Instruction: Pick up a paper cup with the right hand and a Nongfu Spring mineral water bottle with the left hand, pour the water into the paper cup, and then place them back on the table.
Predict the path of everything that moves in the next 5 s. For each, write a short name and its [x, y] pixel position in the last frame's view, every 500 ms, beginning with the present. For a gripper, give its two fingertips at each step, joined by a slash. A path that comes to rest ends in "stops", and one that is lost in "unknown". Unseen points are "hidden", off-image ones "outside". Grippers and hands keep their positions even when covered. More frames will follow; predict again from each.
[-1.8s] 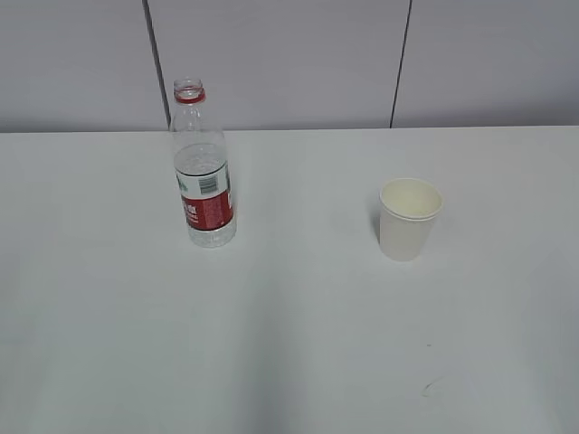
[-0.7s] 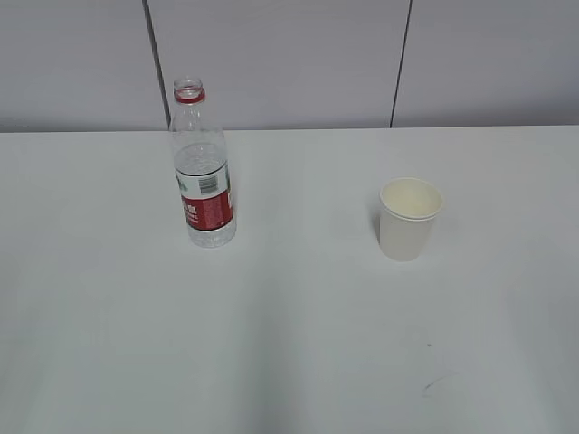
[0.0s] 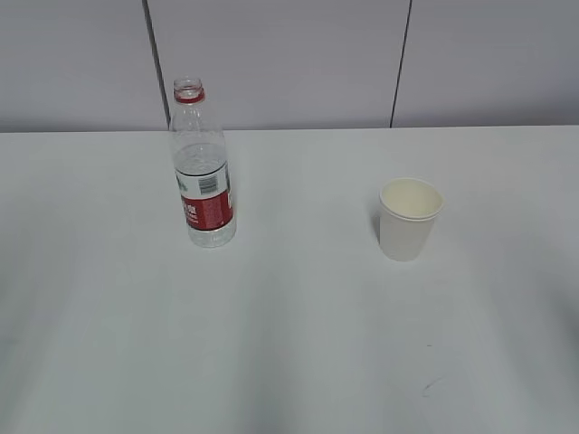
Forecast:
white paper cup: [409, 219] [409, 219] [409, 219] [409, 219] [409, 219] [409, 219] [409, 219] [402, 212] [397, 207] [393, 202] [391, 200]
robot's left gripper: outside outside outside outside/[5, 150] outside/[6, 150] outside/[6, 150] outside/[12, 153] outside/[12, 153] outside/[12, 153] outside/[13, 152] outside/[19, 153]
robot's right gripper: outside [553, 133]/outside [492, 184]/[550, 171] [446, 239]/[494, 224] [437, 249]/[483, 233] [429, 254]/[474, 241] [407, 243]/[448, 234] [382, 231]/[419, 224] [374, 224]/[410, 216] [372, 221]/[407, 215] [371, 219]/[405, 213]

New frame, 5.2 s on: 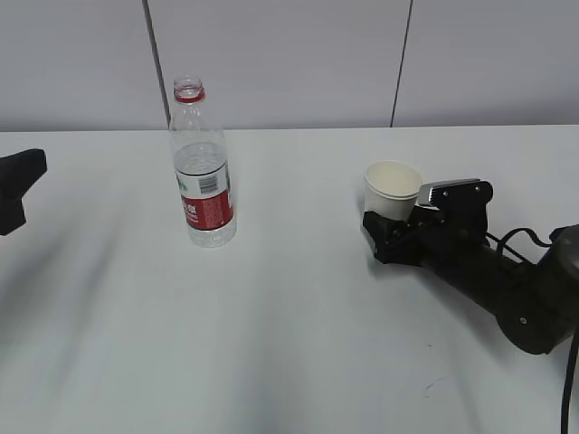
clear water bottle with red label: [204, 169] [204, 169] [204, 169] [204, 169] [203, 168] [202, 168] [205, 168] [206, 166] [204, 164] [203, 164] [195, 158]
white paper cup: [391, 200] [391, 200] [388, 201] [388, 201] [388, 201] [380, 205] [359, 215] [340, 225] [328, 239] [311, 235] [301, 234]
robot's left gripper: outside/[31, 158] [74, 179]/[119, 196] [122, 195]/[161, 209] [169, 188]/[204, 202] [200, 180]/[233, 193] [205, 182]/[229, 191] [211, 183]/[234, 194] [203, 175]/[225, 193] [196, 169]/[214, 193] [193, 171]/[209, 199] [185, 153]/[199, 182]
robot's right gripper: [371, 219]/[403, 213] [371, 219]/[403, 213] [369, 220]/[400, 213] [368, 221]/[400, 214] [368, 221]/[400, 214] [367, 222]/[398, 214] [338, 243]/[365, 227] [322, 250]/[346, 233] [315, 264]/[336, 245] [298, 262]/[318, 242] [290, 260]/[309, 240]

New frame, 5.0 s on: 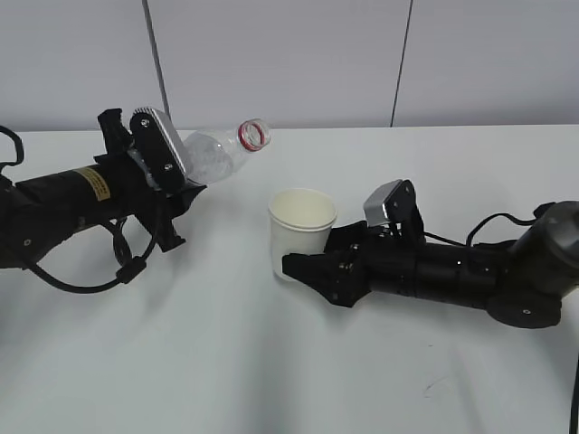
clear water bottle with red label: [195, 158] [193, 155] [192, 152] [193, 147] [194, 145] stops
white paper cup: [301, 234] [292, 235] [285, 236] stops
robot's left gripper: [185, 153]/[199, 182] [178, 141]/[191, 171] [177, 130]/[187, 161] [177, 124]/[185, 156] [177, 117]/[185, 149] [178, 117]/[184, 149] stops
robot's right gripper: [290, 260]/[309, 240] [275, 262]/[294, 240] stops

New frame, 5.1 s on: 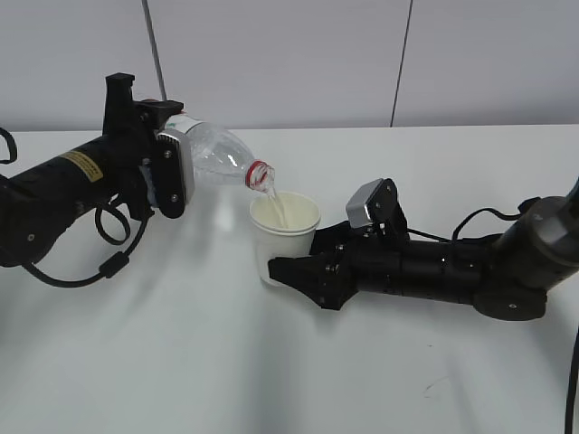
clear water bottle with red label: [194, 142] [194, 142] [194, 142] [194, 142] [194, 141] [196, 140] [198, 139] [190, 134] [172, 124] [154, 115] [147, 113]
white paper cup: [285, 239] [285, 240] [285, 240] [285, 240] [285, 242] [285, 243] [286, 242] [289, 235] [294, 225] [300, 215] [318, 196]
robot's left gripper: [179, 113]/[183, 144] [179, 112]/[183, 144] [179, 112]/[183, 144] [179, 111]/[183, 143] [179, 111]/[183, 143] [180, 110]/[184, 142] [179, 109]/[184, 141] [172, 112]/[183, 144] [159, 116]/[182, 141] [153, 128]/[183, 136] [148, 135]/[178, 136]
robot's right gripper: [275, 264]/[293, 243] [275, 265]/[294, 243] [275, 265]/[294, 243] [276, 265]/[294, 243] [277, 268]/[295, 246] [277, 268]/[295, 246] [277, 267]/[296, 245] [279, 261]/[299, 240] [283, 249]/[304, 230] [287, 240]/[310, 223] [299, 220]/[324, 207]

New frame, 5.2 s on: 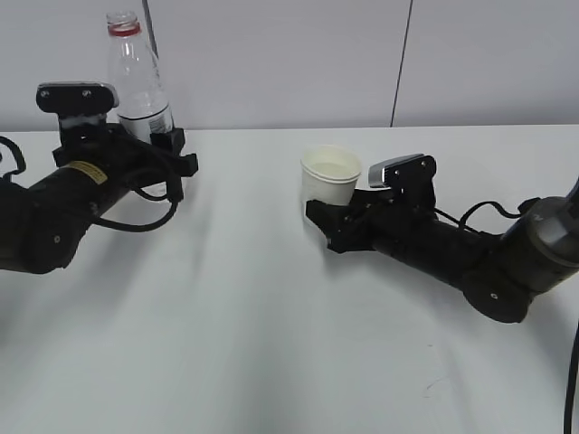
clear water bottle with red label: [145, 113] [150, 134] [150, 135] [151, 134] [151, 134] [151, 134] [151, 135] [151, 135] [151, 135] [151, 135] [152, 141]
white paper cup: [329, 185] [364, 172] [396, 164] [395, 169] [395, 172] [395, 174] [395, 176] stops
robot's left gripper: [148, 134]/[178, 136] [153, 154]/[182, 156] stops
robot's right gripper: [312, 208]/[339, 197] [347, 193]/[379, 187] [378, 183]/[412, 181] [376, 191]/[411, 188] [377, 191]/[411, 188] [376, 198]/[410, 195] [376, 196]/[410, 193] [375, 195]/[413, 192] [375, 195]/[414, 192] [382, 208]/[421, 205] [399, 213]/[442, 209]

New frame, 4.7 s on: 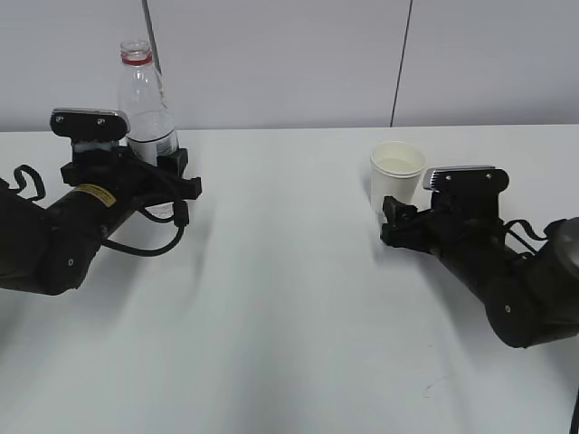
clear water bottle with red label: [151, 135] [152, 145] [155, 155] stops
robot's left gripper: [153, 153]/[182, 155] [153, 162]/[182, 165] [154, 169]/[183, 173] [151, 166]/[186, 170] [146, 155]/[184, 158] [132, 126]/[173, 130] [116, 84]/[160, 90] [92, 51]/[139, 55] [77, 18]/[122, 19] [22, 81]/[68, 88] outside/[13, 145]
robot's right gripper: [389, 205]/[430, 201] [409, 216]/[453, 211] [417, 215]/[463, 210] [417, 216]/[463, 210] [425, 222]/[471, 216] [436, 184]/[485, 179] [431, 152]/[481, 147] [406, 109]/[454, 103] [410, 75]/[461, 70] [446, 76]/[504, 75] [444, 101]/[504, 105]

